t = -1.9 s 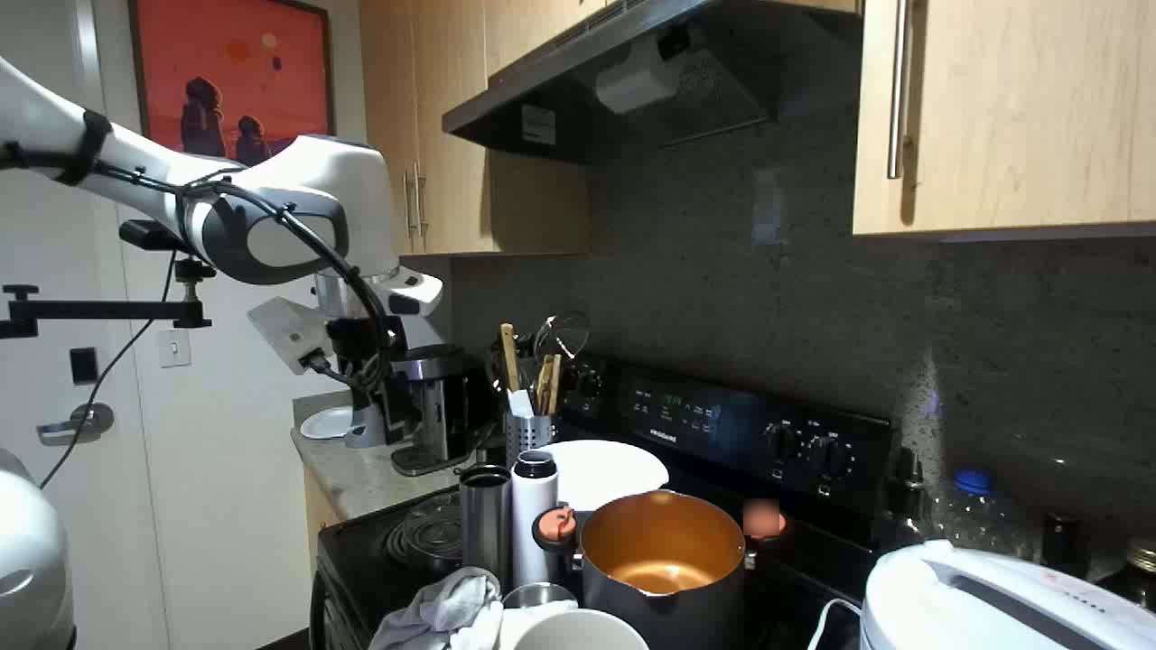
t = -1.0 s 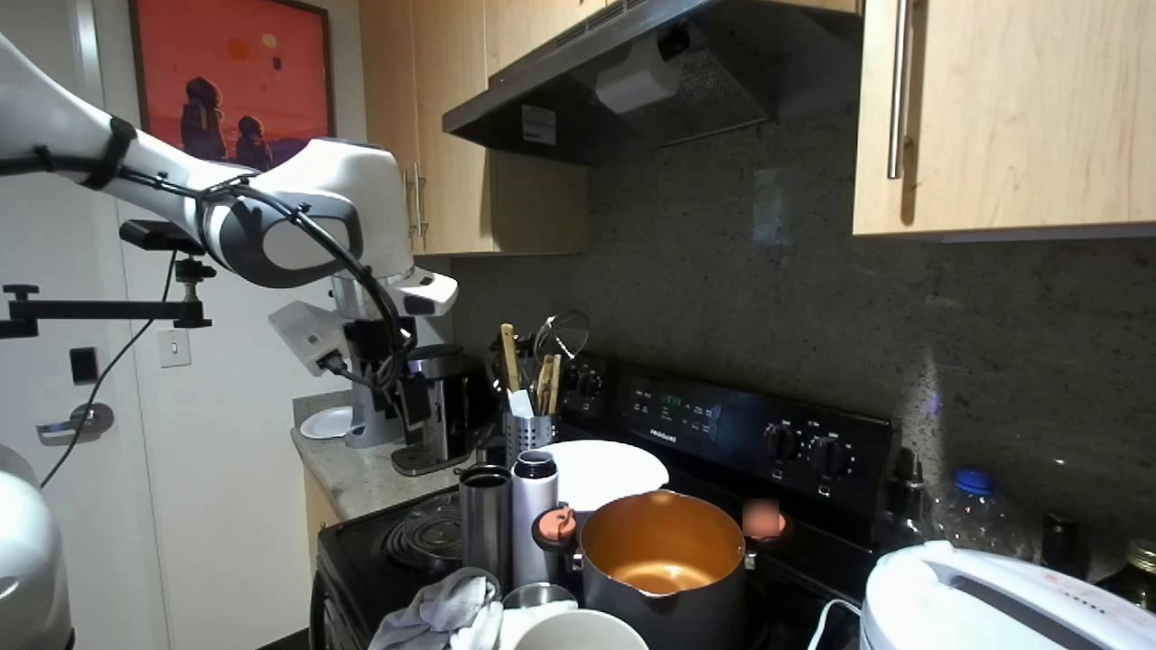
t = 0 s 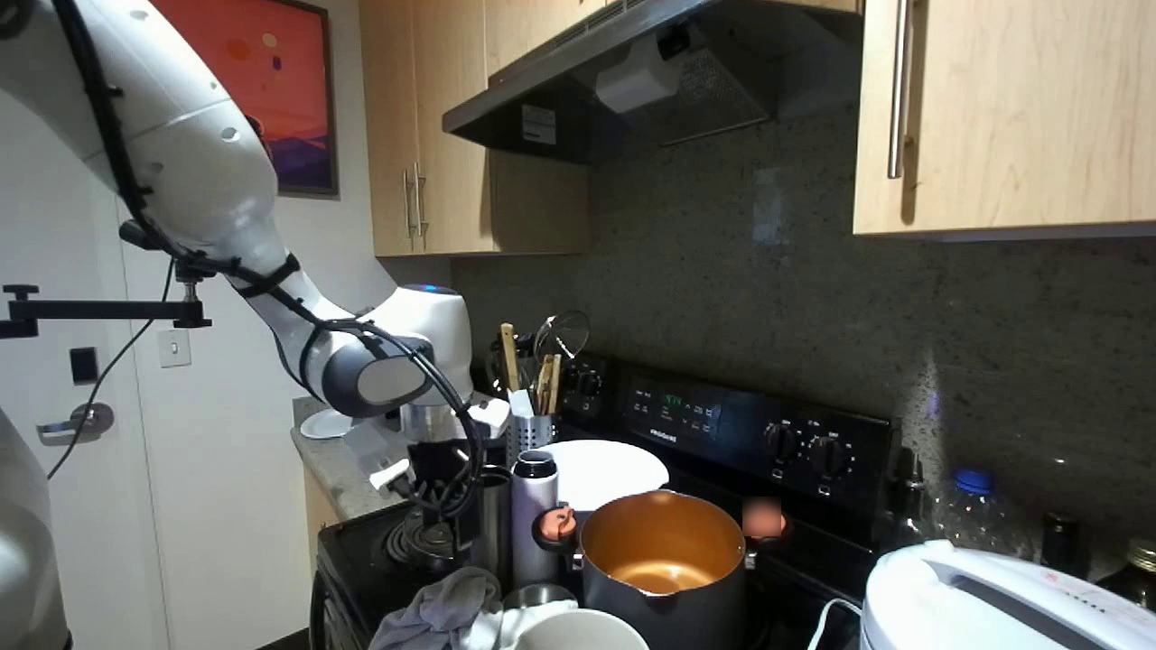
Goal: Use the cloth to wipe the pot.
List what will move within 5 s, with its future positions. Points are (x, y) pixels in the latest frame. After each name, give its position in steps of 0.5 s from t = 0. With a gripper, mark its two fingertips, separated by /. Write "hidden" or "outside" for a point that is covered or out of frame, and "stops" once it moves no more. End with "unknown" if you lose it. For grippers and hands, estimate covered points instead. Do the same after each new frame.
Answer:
white cloth: (455, 619) (455, 619) (455, 625) (452, 631) (431, 617) (426, 565) (481, 484) (560, 451) (638, 418) (645, 469) (639, 501)
gripper: (462, 556)/(433, 523) (472, 614)/(443, 577) outside/(467, 628) (474, 629)/(467, 622) (429, 601)/(425, 596) (429, 529)/(425, 525) (478, 427)/(475, 424) (570, 349)/(566, 348) (630, 366)/(626, 364) (630, 430)/(627, 427) (621, 466)/(618, 462)

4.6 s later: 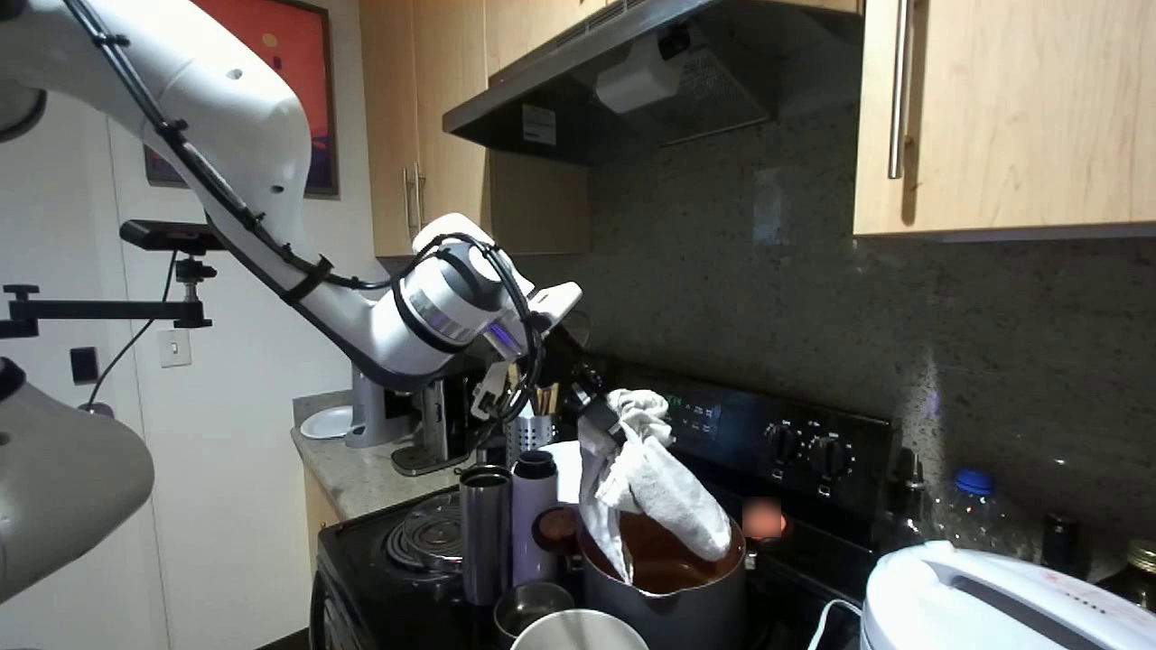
white cloth: (645, 482) (638, 506) (631, 530) (642, 540) (661, 539) (662, 534) (650, 551) (665, 550) (668, 539) (652, 550) (672, 547)
gripper: (628, 439)/(625, 435) (619, 472)/(617, 468) (619, 493)/(617, 489) (626, 538)/(624, 533) (661, 518)/(659, 513) (658, 503)/(655, 498) (646, 536)/(642, 530) (681, 542)/(675, 537) (682, 504)/(676, 500) (650, 521)/(644, 516) (685, 527)/(679, 523)

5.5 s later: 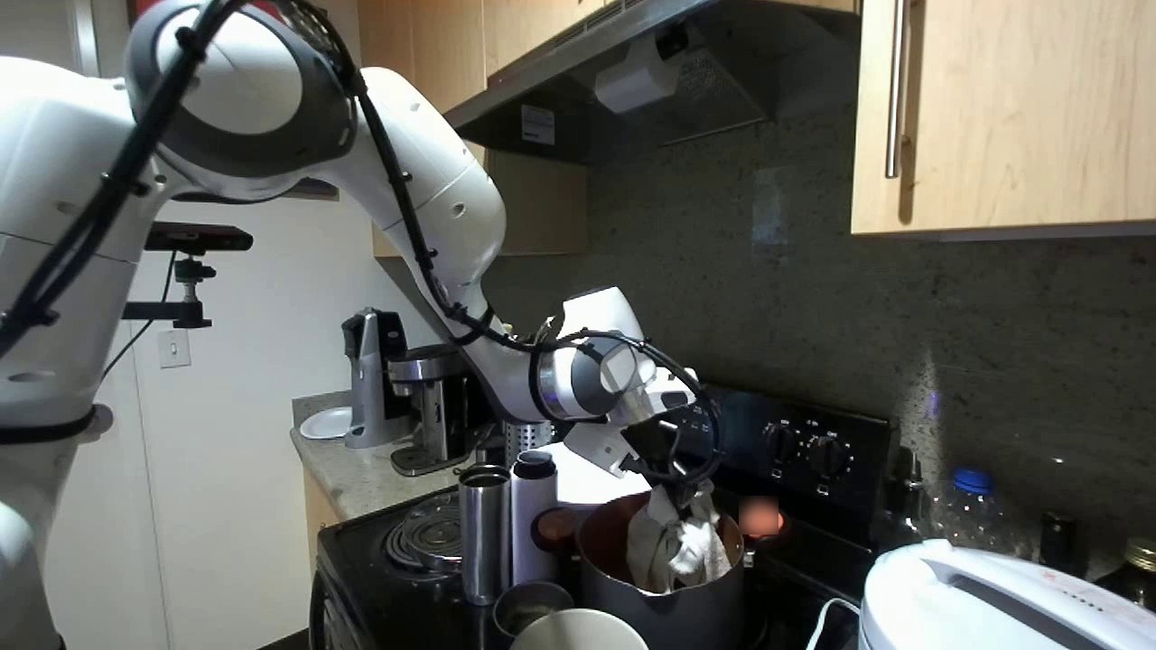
white cloth: (677, 543) (662, 549) (652, 554) (675, 547) (675, 534) (645, 546) (637, 526) (595, 480) (543, 459) (495, 468) (441, 527)
gripper: (687, 515)/(681, 512) (658, 516)/(653, 511) (654, 541)/(648, 537) (691, 528)/(684, 527) (681, 504)/(676, 501) (633, 528)/(629, 524) (637, 503)/(633, 500) (579, 435)/(577, 435) (558, 386)/(557, 387) (499, 407)/(499, 406) (446, 467)/(445, 465)

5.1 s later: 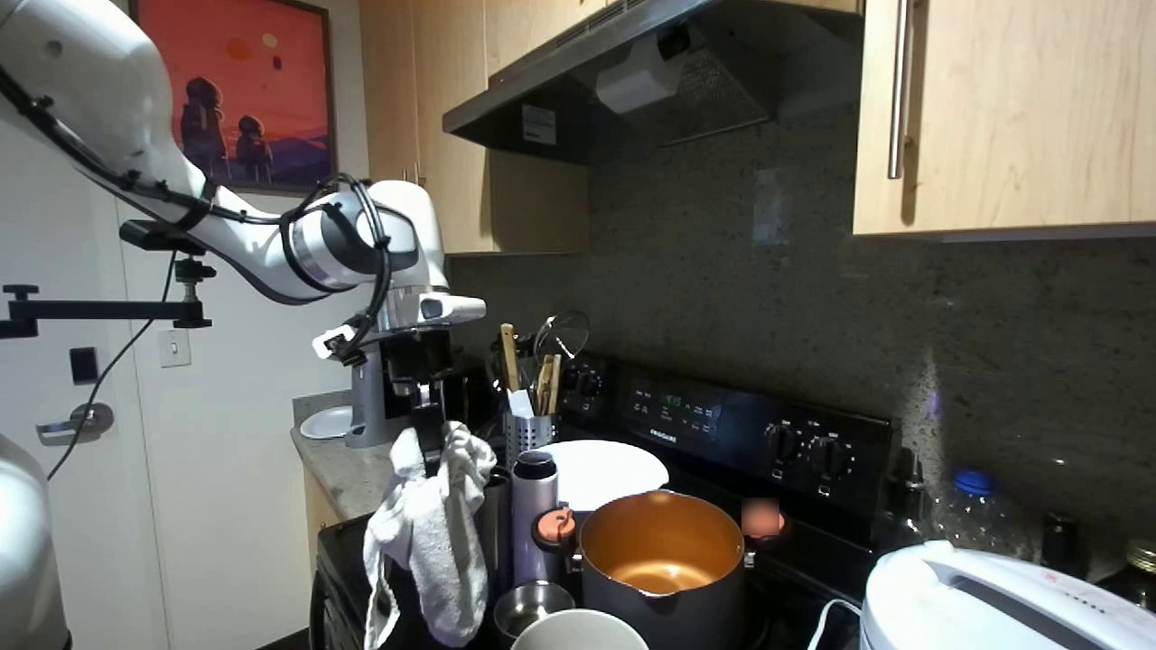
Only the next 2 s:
white cloth: (433, 536) (435, 570) (461, 581) (463, 610) (462, 612)
gripper: (440, 477)/(439, 475) (440, 527)/(439, 523) (471, 549)/(466, 539) (483, 548)/(474, 524) (499, 459)/(486, 447)

